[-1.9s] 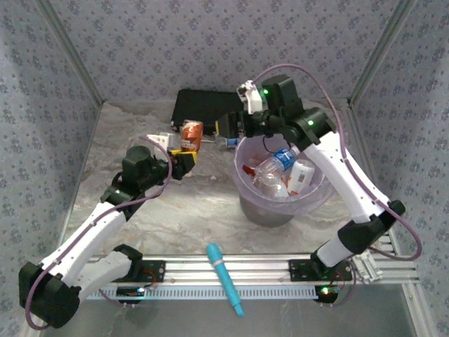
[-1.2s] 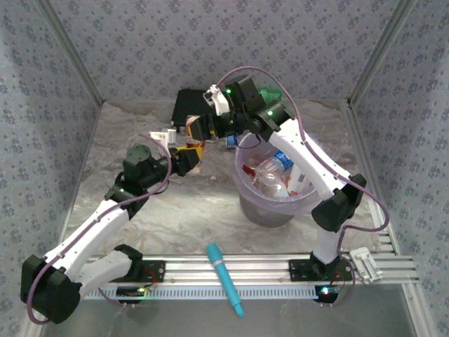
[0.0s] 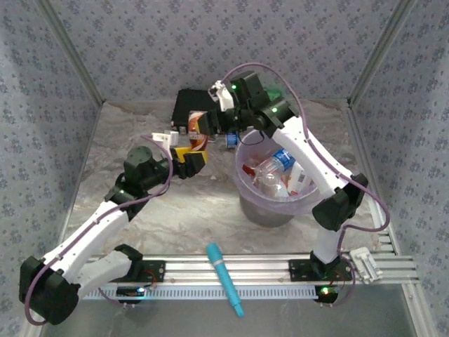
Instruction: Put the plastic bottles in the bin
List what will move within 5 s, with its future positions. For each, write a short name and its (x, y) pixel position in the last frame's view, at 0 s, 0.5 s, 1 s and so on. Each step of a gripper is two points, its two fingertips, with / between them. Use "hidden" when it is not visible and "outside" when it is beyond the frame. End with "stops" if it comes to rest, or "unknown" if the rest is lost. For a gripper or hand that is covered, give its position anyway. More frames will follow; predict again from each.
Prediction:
brown coffee bottle: (198, 136) (263, 116) (289, 152) (287, 171) stops
clear Pepsi bottle: (230, 141) (230, 141) (230, 141) (230, 141) (230, 141) (230, 141) (230, 141) (229, 141) (228, 142) (224, 142) (221, 142)
robot's left gripper: (194, 150)/(206, 153) (192, 153)/(206, 156) (195, 156)/(211, 157) (194, 159)/(210, 160) (198, 161)/(215, 162) (201, 159)/(218, 160) (202, 141)/(221, 144) (209, 134)/(227, 136) (208, 137)/(225, 140) (176, 158)/(195, 158) (191, 143)/(210, 140)
robot's right gripper: (198, 127)/(207, 126) (262, 99)/(272, 99) (291, 145)/(303, 145) (284, 164)/(295, 166) (287, 152)/(303, 153) (285, 153)/(298, 154) (293, 146)/(307, 146) (296, 152)/(310, 153) stops

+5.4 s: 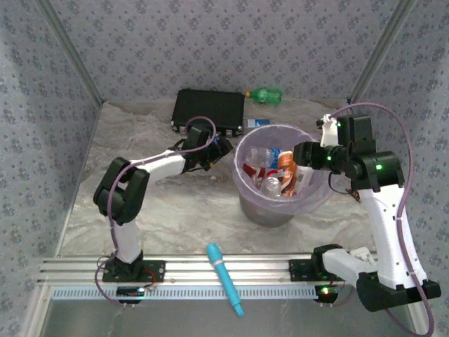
brown coffee bottle: hidden hidden hidden (217, 144) (184, 135) (189, 152) (193, 153) (193, 152) (202, 144) (251, 122) (262, 140)
robot's left gripper: (217, 161)/(230, 149) (231, 169)/(242, 154) (234, 167)/(240, 157) (200, 144)/(206, 134) (152, 135)/(159, 126) (167, 146)/(174, 140) (172, 149)/(178, 144) (173, 149)/(178, 143) (165, 147)/(176, 137) (164, 145)/(178, 137) (180, 155)/(194, 146)
robot's right gripper: (296, 153)/(310, 154) (297, 153)/(312, 154) (300, 154)/(315, 155) (298, 146)/(313, 146) (233, 149)/(245, 134) (191, 165)/(197, 141) (188, 165)/(193, 146) (189, 161)/(193, 148) (191, 152)/(196, 141) (257, 125)/(268, 121) (270, 151)/(281, 150)

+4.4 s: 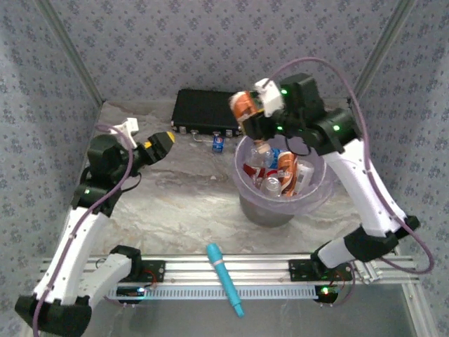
brown coffee bottle: (249, 119) (260, 137) (270, 155) (272, 159) stops
clear Pepsi bottle: (218, 144) (218, 144) (218, 144) (218, 144) (218, 144) (219, 145) (220, 145) (216, 144) (206, 136) (195, 133) (196, 141)
robot's left gripper: (159, 143)/(172, 136) (179, 154)/(193, 145) (182, 156)/(196, 146) (184, 158)/(198, 148) (195, 157)/(209, 143) (205, 155)/(214, 138) (208, 152)/(215, 136) (206, 152)/(211, 141) (194, 146)/(198, 136) (172, 134)/(178, 127) (183, 140)/(188, 136)
robot's right gripper: (244, 124)/(255, 117) (269, 147)/(280, 146) (267, 154)/(285, 152) (268, 145)/(281, 142) (270, 146)/(283, 144) (278, 152)/(295, 149) (286, 157)/(303, 155) (287, 158)/(304, 156) (284, 153)/(301, 150) (242, 141)/(259, 132) (199, 155)/(216, 142)

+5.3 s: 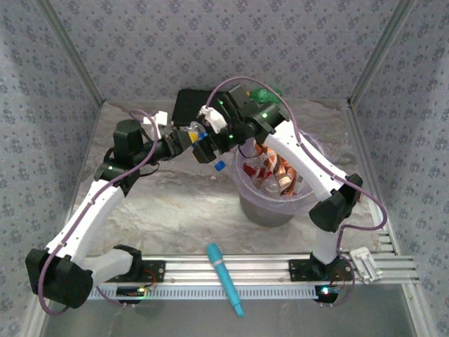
brown coffee bottle: (288, 175) (288, 175) (288, 175) (288, 175) (287, 175) (284, 175) (275, 175) (278, 174) (279, 174) (277, 175) (255, 176)
brown coffee bottle: (272, 159) (272, 159) (272, 159) (272, 159) (272, 159) (267, 160) (256, 163) (261, 164) (261, 164) (260, 165) (237, 168)
clear Pepsi bottle: (206, 145) (206, 144) (212, 134) (243, 122) (290, 129) (301, 154) (295, 167) (298, 177) (299, 177) (297, 176) (274, 174)
grey bin with purple liner: (279, 175) (279, 175) (279, 175) (279, 175) (279, 175) (279, 175) (279, 175) (279, 175) (279, 175) (277, 174) (252, 174)
robot's left gripper: (190, 141)/(195, 138) (191, 141)/(196, 137) (191, 139)/(201, 132) (196, 141)/(206, 137) (221, 148)/(234, 146) (226, 150)/(240, 149) (228, 150)/(241, 148) (229, 150)/(242, 148) (230, 150)/(242, 148) (230, 150)/(242, 149) (218, 151)/(230, 148)
robot's right gripper: (196, 157)/(212, 146) (200, 150)/(209, 145) (202, 144)/(210, 140) (234, 116)/(242, 114) (293, 132)/(304, 131) (300, 161)/(311, 159) (286, 168)/(303, 165) (290, 156)/(306, 153) (308, 141)/(325, 140) (306, 151)/(319, 153) (285, 151)/(293, 153)

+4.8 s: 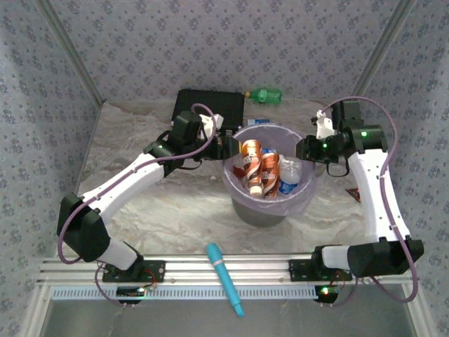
brown coffee bottle: (270, 176) (232, 176) (203, 171) (204, 169) stops
brown coffee bottle: (253, 166) (213, 171) (184, 173) (184, 170) (184, 167) stops
clear Pepsi bottle: (289, 176) (250, 173) (219, 162) (220, 160) (221, 158) stops
clear square bottle with blue label: (262, 126) (262, 126) hidden (262, 126) (262, 126) (262, 126) (263, 126) (266, 127) (264, 128) (244, 134) (224, 140)
grey bin with purple liner: (269, 174) (227, 175) (199, 173) (200, 171) (200, 170) stops
robot's left gripper: (228, 150)/(240, 148) (184, 155)/(196, 150) (149, 166)/(160, 159) (152, 164)/(163, 156) (154, 162)/(164, 154) (154, 161)/(164, 153) (155, 160)/(165, 152) (155, 160)/(164, 152) (154, 160)/(164, 152) (155, 159)/(164, 150) (158, 157)/(168, 149)
robot's right gripper: (297, 154)/(306, 155) (251, 147)/(259, 147) (207, 135)/(215, 134) (242, 114)/(263, 115) (270, 109)/(289, 125) (267, 115)/(277, 135) (259, 118)/(266, 136) (261, 121)/(266, 135) (273, 122)/(279, 133) (291, 101)/(302, 110) (230, 120)/(242, 118)

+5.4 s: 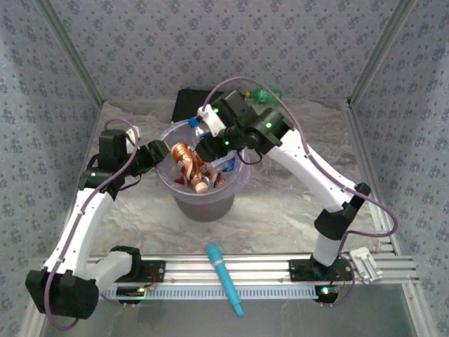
clear square bottle with blue label: (208, 145) (211, 162) stops
robot's left gripper: (158, 157)/(168, 149) (158, 157)/(168, 149) (158, 157)/(168, 149) (158, 156)/(168, 148) (159, 155)/(169, 147) (160, 153)/(171, 145) (161, 153)/(171, 145) (162, 151)/(172, 143) stops
robot's right gripper: (201, 151)/(213, 143) (201, 155)/(220, 138) (205, 157)/(217, 146) (203, 148)/(218, 136) (250, 99)/(269, 99) (268, 90)/(280, 102) (265, 95)/(273, 110) (265, 87)/(271, 103) (268, 87)/(272, 104) (271, 91)/(272, 101) (280, 91)/(283, 99)

